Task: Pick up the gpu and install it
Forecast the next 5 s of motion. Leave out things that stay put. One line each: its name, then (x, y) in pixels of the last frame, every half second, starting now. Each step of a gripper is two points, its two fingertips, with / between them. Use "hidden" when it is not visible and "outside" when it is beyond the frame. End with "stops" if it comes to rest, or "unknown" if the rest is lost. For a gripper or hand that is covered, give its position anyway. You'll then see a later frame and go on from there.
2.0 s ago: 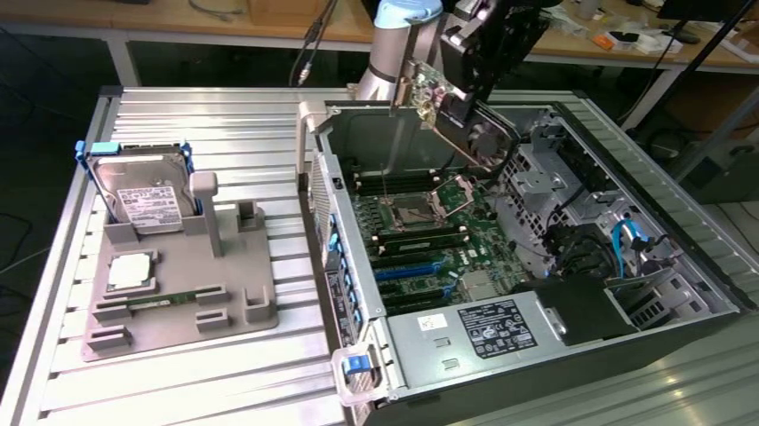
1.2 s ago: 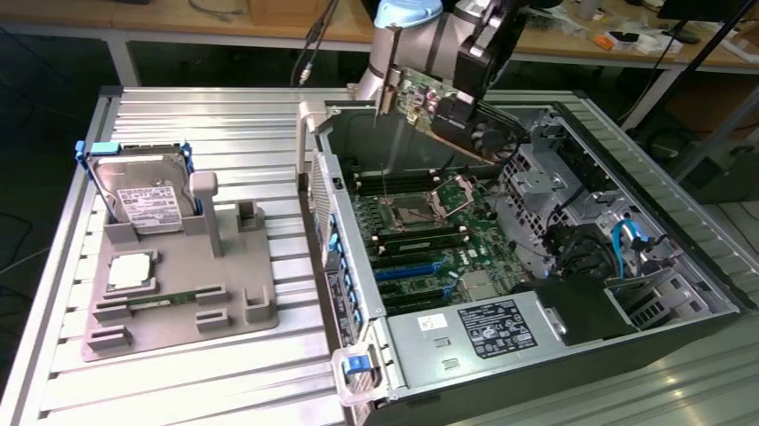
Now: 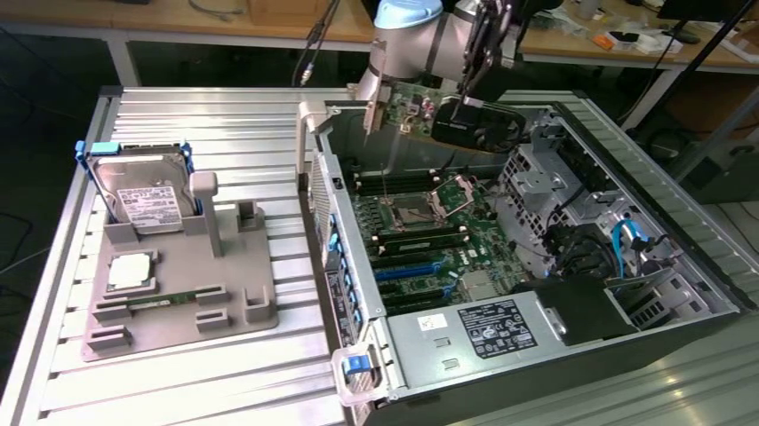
graphics card: (448, 117) (447, 119) (445, 120) (444, 122) (444, 123) (445, 128) (447, 135) (450, 145) (452, 157) (453, 169) (454, 179)
gripper: (440, 104)/(440, 113) (439, 104)/(441, 114) (438, 104)/(441, 114) (437, 105)/(442, 115) (437, 105)/(443, 115) (440, 109)/(447, 119) (439, 118)/(445, 128) (445, 129)/(451, 139) (446, 142)/(452, 153) (448, 154)/(454, 165) (450, 164)/(456, 175)

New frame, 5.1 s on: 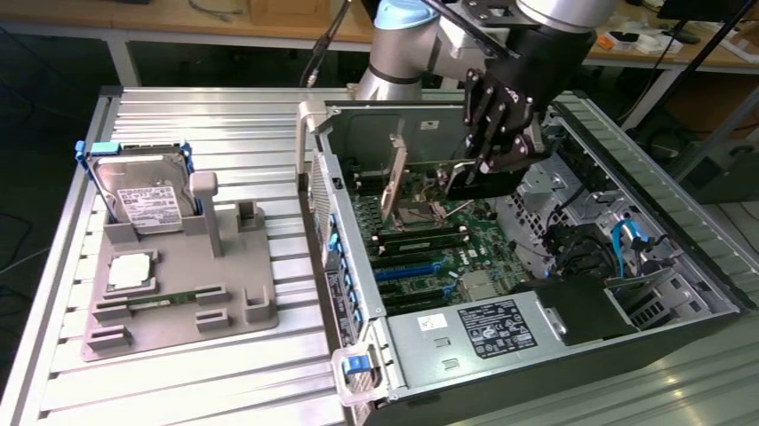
graphics card: (454, 181) (451, 188) (446, 195) (441, 201) (437, 207) (435, 213) (432, 220) (430, 226) (428, 232) (426, 237) (423, 241)
gripper: (449, 166)/(455, 176) (446, 172)/(452, 183) (440, 179)/(446, 190) (435, 183)/(441, 194) (434, 192)/(439, 202) (432, 201)/(437, 212) (430, 210)/(435, 221) (426, 216)/(431, 227) (423, 220)/(428, 231) (418, 225)/(423, 236) (413, 228)/(418, 239)

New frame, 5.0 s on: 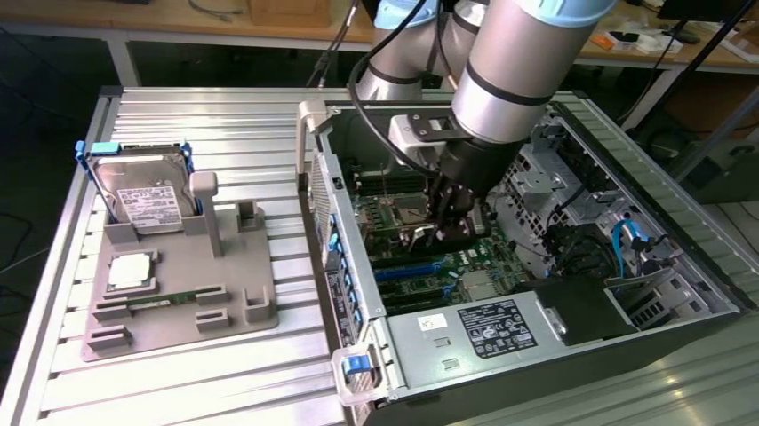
graphics card: (423, 241) (421, 243) (419, 244) (418, 246) (417, 247) (416, 249) (415, 251) stops
gripper: (413, 228)/(418, 239) (412, 229)/(417, 240) (411, 233)/(416, 244) (413, 233)/(418, 244) (410, 235)/(414, 246) (407, 236)/(411, 247) (406, 236)/(410, 247) (404, 240)/(408, 251) stops

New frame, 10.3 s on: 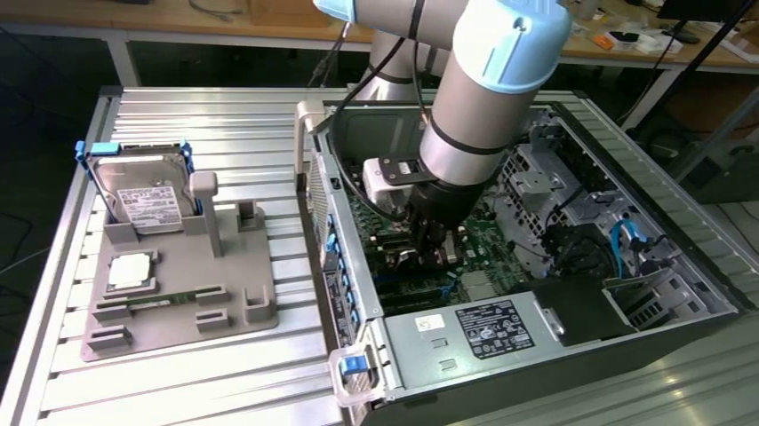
gripper: (395, 253)/(399, 264) (394, 257)/(398, 268) (394, 257)/(398, 268) (394, 257)/(398, 268) (394, 257)/(398, 268) (393, 255)/(398, 270) (392, 252)/(399, 272) (394, 249)/(401, 268) (396, 242)/(404, 262) (398, 237)/(406, 257) (399, 235)/(407, 255)

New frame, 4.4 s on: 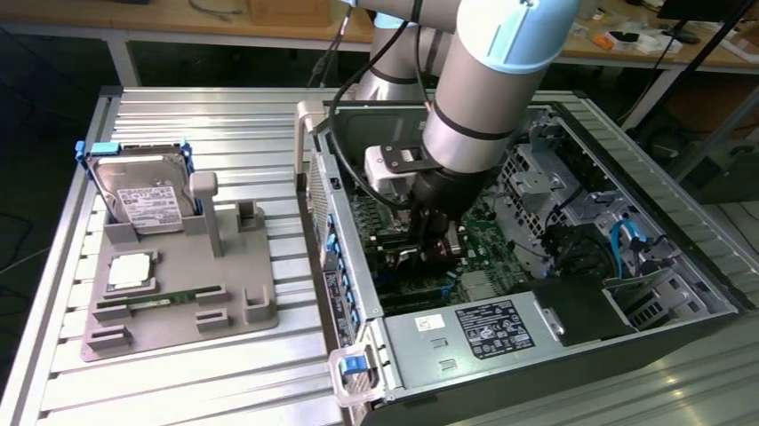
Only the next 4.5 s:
gripper: (398, 238)/(406, 258) (399, 235)/(407, 255) (401, 240)/(405, 251) (401, 245)/(402, 246) (388, 248)/(388, 248) (383, 251)/(384, 252) (384, 246)/(384, 247) (384, 242)/(384, 242) (370, 244)/(370, 244) (365, 248)/(365, 248)

